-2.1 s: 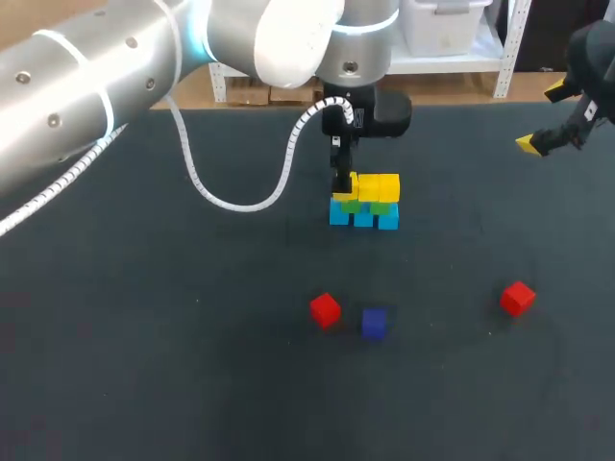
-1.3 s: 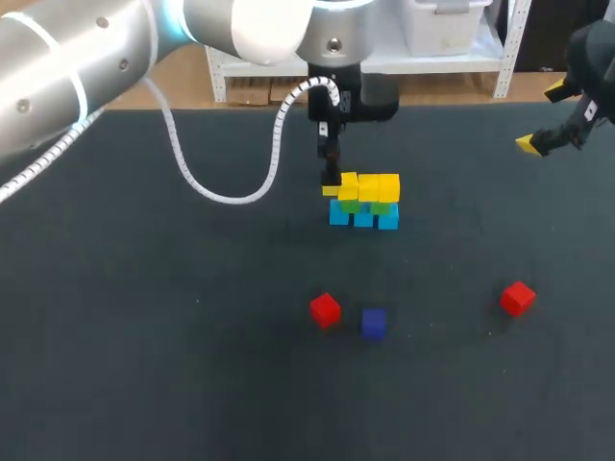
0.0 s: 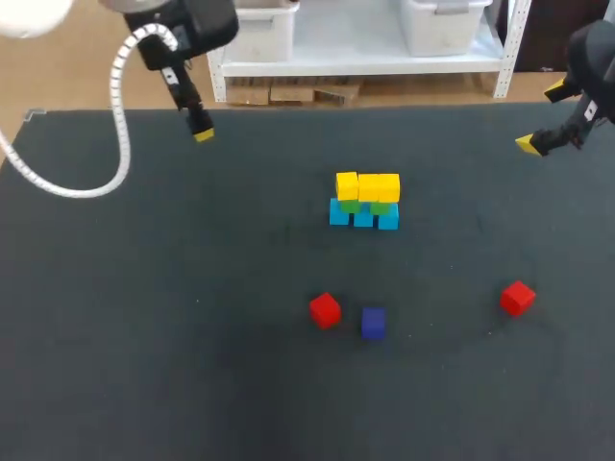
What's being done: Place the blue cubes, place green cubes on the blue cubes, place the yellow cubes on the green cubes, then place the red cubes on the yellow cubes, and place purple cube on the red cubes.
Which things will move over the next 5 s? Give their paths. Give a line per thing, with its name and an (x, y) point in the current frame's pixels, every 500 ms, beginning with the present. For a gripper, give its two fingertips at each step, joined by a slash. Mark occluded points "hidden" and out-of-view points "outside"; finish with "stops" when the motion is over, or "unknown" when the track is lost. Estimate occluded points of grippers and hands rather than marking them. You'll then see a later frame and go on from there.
robot's left gripper: (182, 88)/(203, 134) (125, 77)/(156, 127) (118, 78)/(149, 129) stops
robot's right gripper: (524, 143)/(550, 98) (524, 143)/(550, 98) (524, 143)/(550, 98) (524, 143)/(550, 98) (523, 153)/(547, 108) (508, 183)/(523, 139) (523, 244)/(527, 196) (536, 309)/(530, 257) (522, 320)/(531, 275) (511, 325)/(530, 285) (516, 313)/(525, 294)

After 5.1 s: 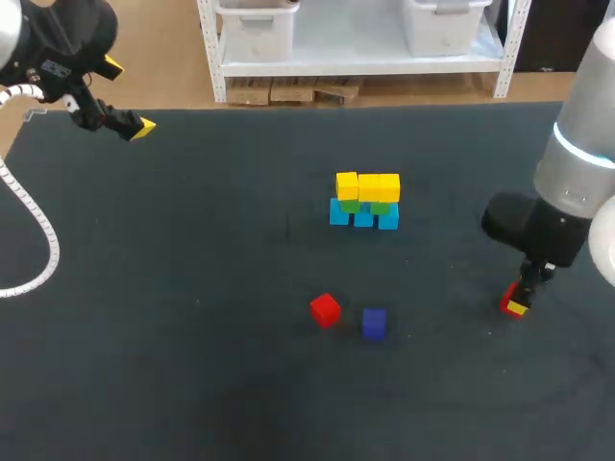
red cube: (516, 300) (514, 249) (475, 207) (433, 166) (409, 166) (386, 169) (383, 170) stops
robot's right gripper: (517, 310)/(524, 294) (518, 260)/(518, 243) (489, 190)/(486, 173) (439, 170)/(435, 155) (406, 171)/(402, 157) (390, 175)/(387, 162) (386, 178)/(383, 165) (385, 178)/(382, 165) (385, 179)/(383, 165) (386, 179)/(383, 165) (389, 190)/(381, 155)

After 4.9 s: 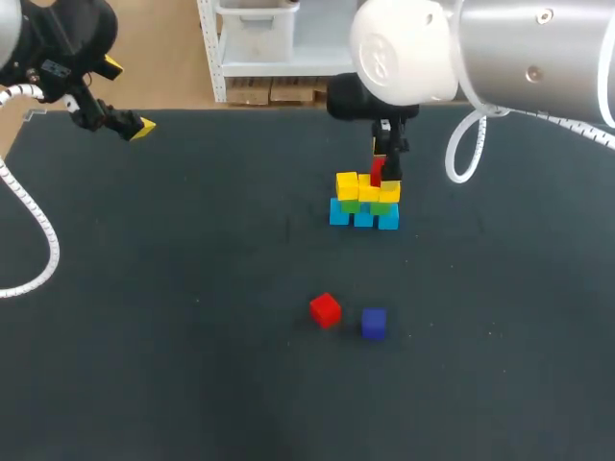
robot's left gripper: (117, 75)/(145, 126) (117, 75)/(145, 126) (117, 75)/(145, 126) (117, 75)/(145, 126) (117, 75)/(145, 126) (117, 75)/(145, 126) (117, 75)/(145, 126) (117, 75)/(145, 126) (117, 75)/(145, 126) (117, 75)/(145, 126) (201, 124)/(216, 181)
robot's right gripper: (388, 188)/(381, 156) (387, 181)/(383, 164) (386, 179)/(383, 166) (385, 180)/(382, 165) (392, 174)/(387, 135) (452, 126)/(452, 82) (526, 103)/(537, 58) (590, 115)/(609, 72) (601, 127)/outside stops

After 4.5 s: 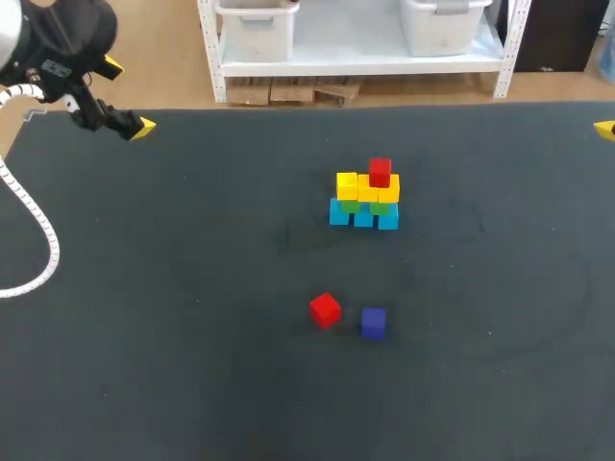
red cube: (325, 310) (325, 310) (325, 310) (325, 310) (325, 310) (325, 310) (323, 306) (317, 286) (284, 226) (298, 186) (317, 166)
robot's left gripper: (117, 75)/(145, 126) (201, 124)/(216, 181) (279, 205)/(295, 250) (305, 248)/(324, 293) (304, 275)/(327, 322) (312, 283)/(332, 329) (320, 295)/(327, 313) (315, 278)/(320, 294) (277, 215)/(276, 230) (301, 170)/(297, 184) (321, 145)/(317, 158)

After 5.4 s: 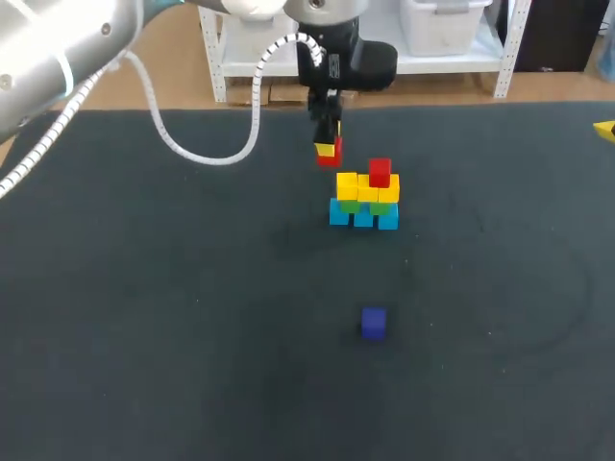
red cube: (330, 152) (340, 158) (349, 164) (359, 170) (359, 171) (359, 174) hidden hidden hidden hidden hidden
robot's left gripper: (332, 139)/(328, 152) (349, 154)/(346, 166) (358, 155)/(356, 168) (360, 158)/(359, 171) (361, 160)/(360, 172) (361, 148)/(359, 182) (356, 140)/(353, 180) (361, 195)/(358, 238) (370, 252)/(366, 303) (369, 281)/(359, 330) (378, 296)/(368, 339)

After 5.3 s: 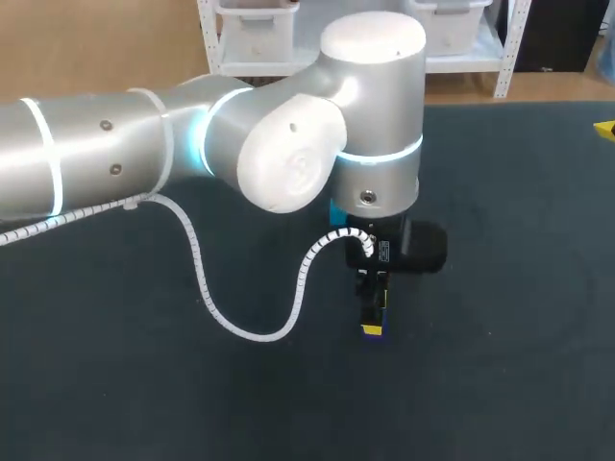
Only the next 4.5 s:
purple cube: (374, 324) (367, 298) (341, 246) (337, 188) (347, 161) (358, 158) (368, 158) stops
robot's left gripper: (378, 305)/(374, 329) (370, 293)/(368, 308) (342, 230)/(337, 246) (338, 168)/(333, 184) (354, 146)/(348, 161) (368, 140)/(364, 154) (375, 147)/(372, 159) stops

